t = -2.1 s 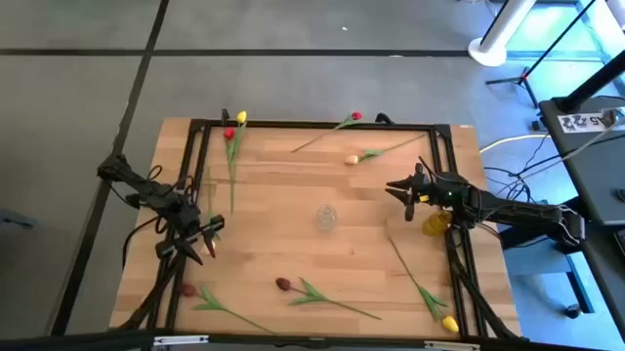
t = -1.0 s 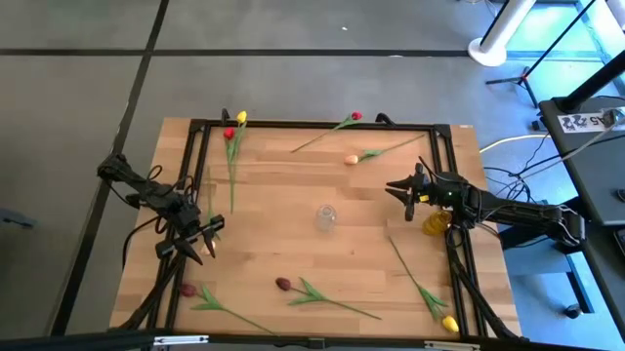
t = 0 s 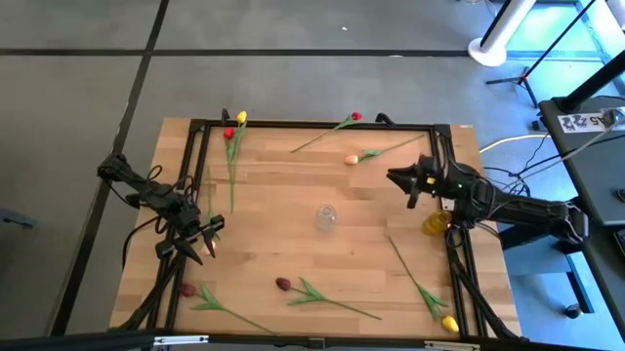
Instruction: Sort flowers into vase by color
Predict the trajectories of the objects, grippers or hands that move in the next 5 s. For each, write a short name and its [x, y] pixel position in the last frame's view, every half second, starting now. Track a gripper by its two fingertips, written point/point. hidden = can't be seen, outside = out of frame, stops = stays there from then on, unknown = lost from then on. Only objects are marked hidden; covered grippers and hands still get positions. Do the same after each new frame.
yellow tulip: [426, 291] [426, 291] [426, 291] [426, 291] [426, 291] [426, 293] [416, 287] [387, 254] [362, 217] [358, 210] [353, 203]
robot's left gripper: [213, 259]/[201, 265] [212, 259]/[201, 265] [212, 259]/[201, 265] [212, 259]/[201, 265] [212, 259]/[201, 265] [219, 251]/[209, 258] [208, 225]/[199, 235] [217, 187]/[213, 199] [254, 185]/[252, 198] [295, 169]/[298, 183] [332, 174]/[333, 186]
robot's right gripper: [386, 175]/[387, 171] [363, 189]/[364, 184] [393, 252]/[393, 246] [417, 292]/[430, 280] [425, 309]/[439, 298] [429, 313]/[438, 305] [427, 303]/[428, 303] [384, 267]/[384, 267] [350, 208]/[350, 208] [346, 202]/[346, 202] [349, 213]/[349, 214]

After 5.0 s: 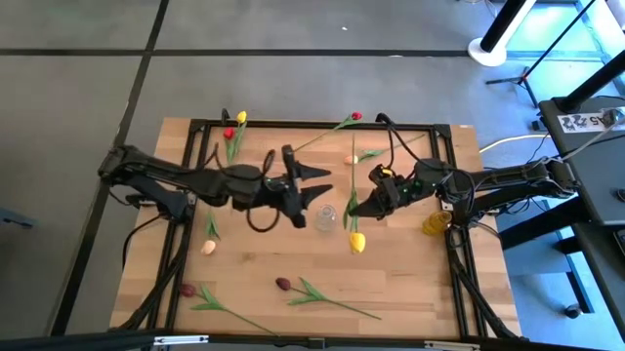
yellow tulip: [353, 203] [354, 206] [354, 204] [352, 201] [334, 199] [325, 195] [322, 195] [320, 208] [315, 218] stops
robot's left gripper: [332, 174]/[333, 186] [351, 191]/[349, 200] [360, 194]/[359, 201] [357, 193]/[357, 193] [334, 195]/[334, 195] [326, 194]/[326, 194] [327, 199]/[329, 206] [320, 199]/[321, 210] [291, 192]/[292, 204] [254, 175]/[258, 186] [252, 178]/[257, 188]
robot's right gripper: [349, 213]/[349, 214] [351, 218]/[351, 218] [348, 214]/[348, 214] [349, 199]/[347, 203] [365, 190]/[358, 190] [362, 193]/[356, 192] [362, 193]/[356, 190] [360, 195]/[355, 191] [354, 181]/[355, 173] [355, 163]/[359, 151] [362, 160]/[364, 150]

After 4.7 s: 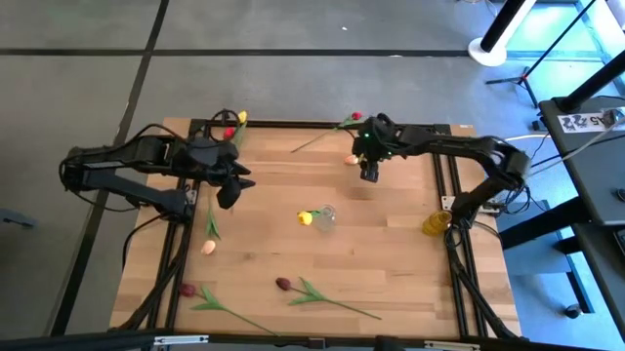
peach tulip: [378, 152] [363, 145] [348, 138] [334, 137] [326, 158] [317, 178] [319, 186] [311, 192] stops
yellow tulip: [237, 145] [237, 145] [237, 145] [237, 145] [237, 145] [237, 145] [237, 145] [237, 145] [237, 144] [240, 144] [249, 139]
robot's left gripper: [250, 174]/[254, 184] [260, 181]/[264, 190] [266, 178]/[270, 189] [279, 154]/[282, 165] [277, 164]/[277, 177] [262, 185]/[263, 195] [247, 186]/[253, 195] [238, 167]/[248, 171] [233, 149]/[244, 150] [237, 151]/[245, 151] [258, 149]/[258, 149]
robot's right gripper: [358, 163]/[360, 152] [362, 159]/[364, 150] [356, 154]/[357, 153] [317, 123]/[317, 122] [312, 164]/[312, 163] [311, 176]/[311, 176] [313, 183]/[313, 182] [323, 196]/[325, 178] [337, 185]/[339, 165] [344, 196]/[348, 176] [344, 196]/[348, 176]

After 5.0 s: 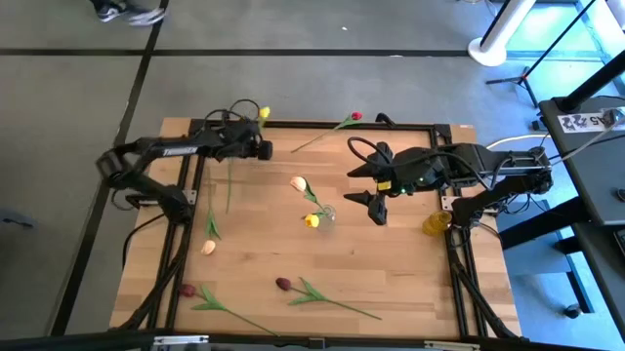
yellow tulip: [249, 139] [243, 173] [261, 210] [300, 223] [328, 224] [338, 198] [335, 186] [331, 189] [317, 196] stops
robot's left gripper: [258, 149]/[258, 149] [254, 176]/[255, 176] [279, 228]/[279, 228] [328, 241]/[328, 242] [316, 231]/[316, 241] [265, 219]/[267, 227] [248, 229]/[251, 235] [247, 224]/[251, 230] [232, 225]/[239, 233] [203, 224]/[214, 230] [205, 227]/[217, 230]
robot's right gripper: [344, 196]/[348, 176] [354, 187]/[357, 166] [323, 219]/[321, 193] [318, 240]/[314, 221] [325, 227]/[325, 227] [338, 190]/[338, 189] [329, 181]/[329, 181] [328, 189]/[328, 189] [324, 199]/[327, 192] [339, 206]/[343, 189] [348, 201]/[353, 185]

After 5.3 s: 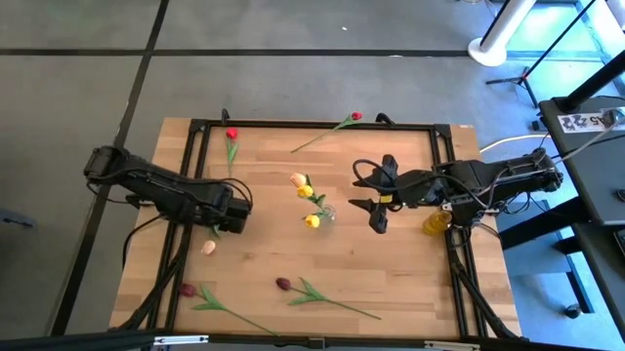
peach tulip: [218, 218] [218, 218] [234, 201] [260, 147] [288, 105] [313, 123] [319, 128] [325, 133] [331, 137] [325, 124] [319, 131]
red tulip: [230, 163] [230, 163] [243, 156] [256, 149] [265, 145] stops
robot's left gripper: [209, 226]/[219, 229] [210, 226]/[220, 228] [230, 218]/[231, 219] [245, 139]/[245, 139] [275, 102]/[275, 102] [300, 118]/[300, 118] [307, 124]/[307, 124] [315, 134]/[315, 134] [306, 125]/[307, 134] [256, 115]/[259, 124] [302, 124]/[302, 137]
robot's right gripper: [349, 201]/[353, 185] [352, 203]/[356, 187] [360, 199]/[364, 183] [368, 186]/[372, 169] [365, 163]/[369, 149] [347, 136]/[356, 119] [322, 141]/[327, 128] [316, 139]/[319, 135] [315, 134]/[315, 134] [322, 114]/[322, 113] [315, 137]/[315, 136]

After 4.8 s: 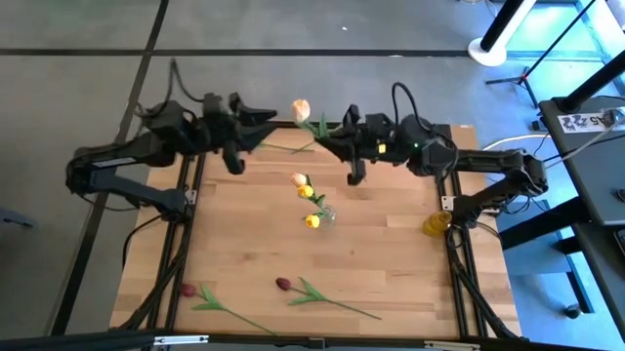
peach tulip: [319, 132] [317, 131] [318, 130] [321, 130] [323, 132] [334, 136] [346, 140] [355, 166] [345, 178] [337, 185] [341, 202]
robot's left gripper: [278, 113]/[278, 125] [315, 130]/[315, 139] [312, 133]/[312, 138] [318, 124]/[318, 134] [321, 133]/[322, 134] [325, 152]/[325, 152] [316, 150]/[316, 158] [268, 152]/[268, 160] [265, 166]/[266, 170] [251, 172]/[252, 174] [260, 143]/[264, 147]
robot's right gripper: [316, 136]/[316, 136] [314, 140]/[314, 139] [322, 132]/[322, 132] [319, 138]/[319, 137] [316, 157]/[316, 150] [320, 166]/[320, 157] [323, 153]/[323, 153] [352, 172]/[351, 171] [338, 176]/[338, 175] [327, 187]/[328, 183] [334, 206]/[335, 192]

